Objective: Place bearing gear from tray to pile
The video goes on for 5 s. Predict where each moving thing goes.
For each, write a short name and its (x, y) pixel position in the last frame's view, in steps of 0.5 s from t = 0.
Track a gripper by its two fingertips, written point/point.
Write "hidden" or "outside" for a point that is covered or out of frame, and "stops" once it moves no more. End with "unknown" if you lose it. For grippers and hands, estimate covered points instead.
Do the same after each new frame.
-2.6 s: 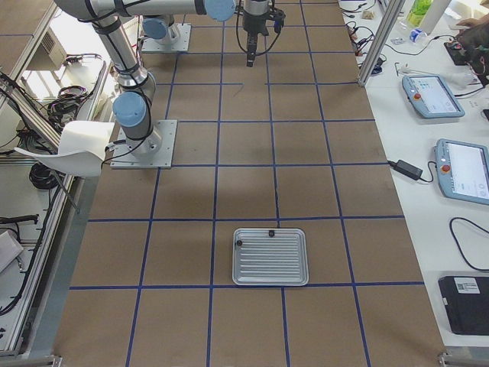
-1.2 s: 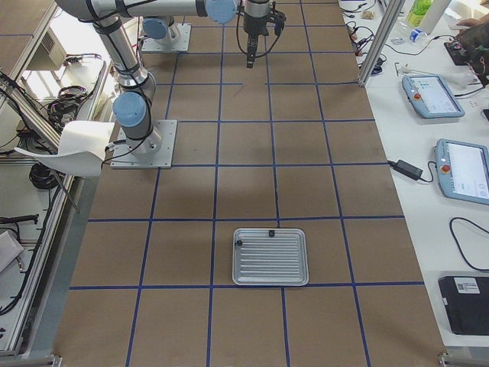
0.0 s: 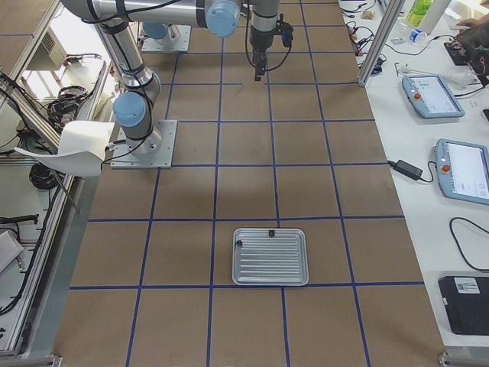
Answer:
robot's right gripper: (255, 63)/(257, 80) (256, 84)/(263, 102) (260, 118)/(273, 137) (266, 155)/(285, 172) (271, 186)/(294, 201) (271, 210)/(295, 221) (270, 228)/(295, 235) (269, 232)/(292, 239) (267, 233)/(288, 238) (266, 232)/(284, 236) (266, 232)/(283, 236)

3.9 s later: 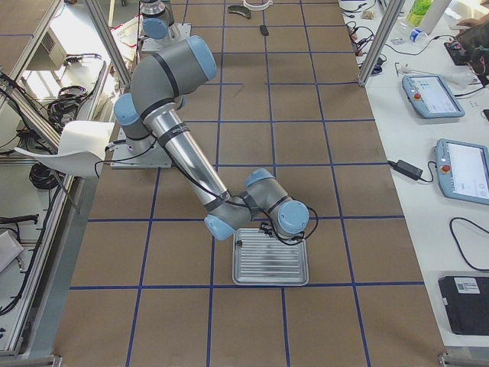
small black bearing gear: (271, 233) hidden hidden hidden hidden (271, 228) (269, 191) (266, 142) (263, 104) (259, 91) (254, 78)
robot's right gripper: (268, 233)/(289, 238) (267, 232)/(285, 237) (266, 232)/(283, 236) (267, 233)/(281, 236) (270, 236)/(276, 237) (272, 232)/(278, 234) (271, 196)/(277, 198) (266, 138)/(271, 141) (259, 96)/(263, 99) (258, 72)/(262, 75) (252, 68)/(256, 71)

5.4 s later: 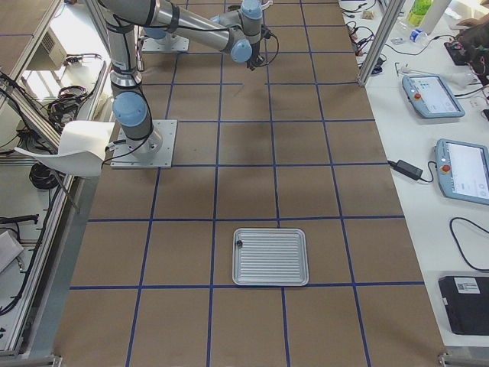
small black bearing gear: (251, 69) (250, 73) (249, 75) (249, 75) (248, 75) hidden hidden hidden hidden (256, 64) (255, 38)
robot's left gripper: outside outside outside (261, 5)/(261, 14) (250, 41)/(251, 51) (245, 63)/(247, 74) (243, 71)/(245, 81) (246, 72)/(247, 82) (248, 76)/(249, 80) (259, 64)/(259, 67) (261, 34)/(261, 37)
robot's right gripper: (248, 67)/(252, 69) (247, 68)/(251, 70) (245, 68)/(253, 72) (247, 69)/(261, 77) (254, 81)/(267, 93) (256, 105)/(266, 121) (257, 132)/(262, 151) (252, 166)/(252, 188) (254, 205)/(254, 229) (250, 220)/(249, 244) (246, 227)/(245, 249)

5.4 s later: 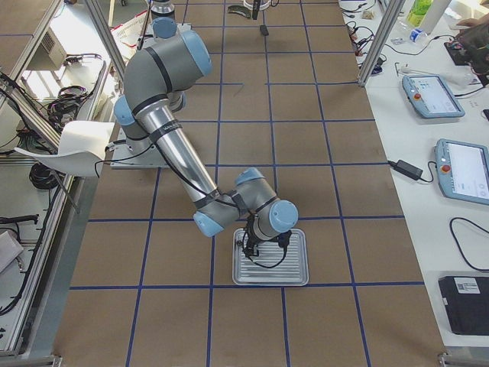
small black bearing gear: (239, 243) (239, 243) (239, 243) (238, 243) (239, 243) (239, 244) (246, 208) (256, 161) (262, 118) (259, 86) (255, 65)
robot's left gripper: (255, 21)/(254, 24) (250, 19)/(248, 22) (249, 19)/(247, 23) (255, 8)/(252, 17) outside/(258, 3) outside outside stops
robot's right gripper: (246, 231)/(245, 251) (246, 236)/(245, 253) (243, 239)/(242, 253) (242, 239)/(241, 252) (239, 242)/(239, 248) (241, 242)/(240, 248) (252, 222)/(252, 228) (263, 164)/(263, 170) (264, 107)/(263, 113) (258, 76)/(257, 80) (258, 60)/(256, 63)

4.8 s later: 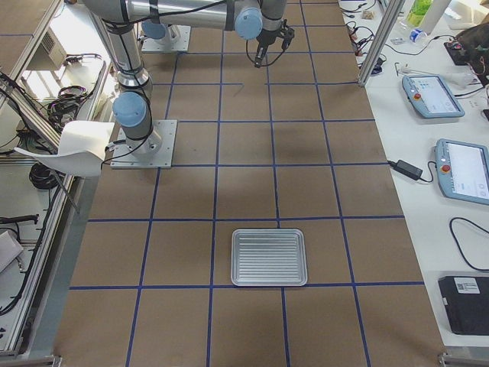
small black bearing gear: (257, 66) (253, 65) (249, 64) (245, 63) (247, 68) stops
robot's left gripper: outside outside outside outside outside outside (254, 16)/(254, 26) (247, 48)/(248, 59) (242, 60)/(242, 70) (244, 64)/(244, 74) (245, 67)/(246, 75)
robot's right gripper: (259, 64)/(257, 67) (253, 57)/(252, 60) (248, 59)/(247, 62) (246, 61)/(244, 64) (251, 57)/(247, 67) (257, 56)/(255, 70) (257, 67)/(258, 83) (258, 61)/(256, 77) (258, 51)/(256, 67) (254, 53)/(252, 69) (253, 55)/(251, 71)

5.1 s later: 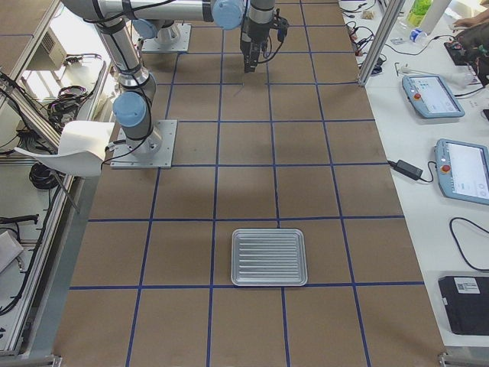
robot's left gripper: (246, 68)/(246, 75) (251, 63)/(251, 66) (255, 35)/(255, 37) (253, 15)/(253, 18) (250, 14)/(250, 17) (250, 9)/(250, 18) (253, 5)/(252, 14) outside/(254, 0) outside outside outside

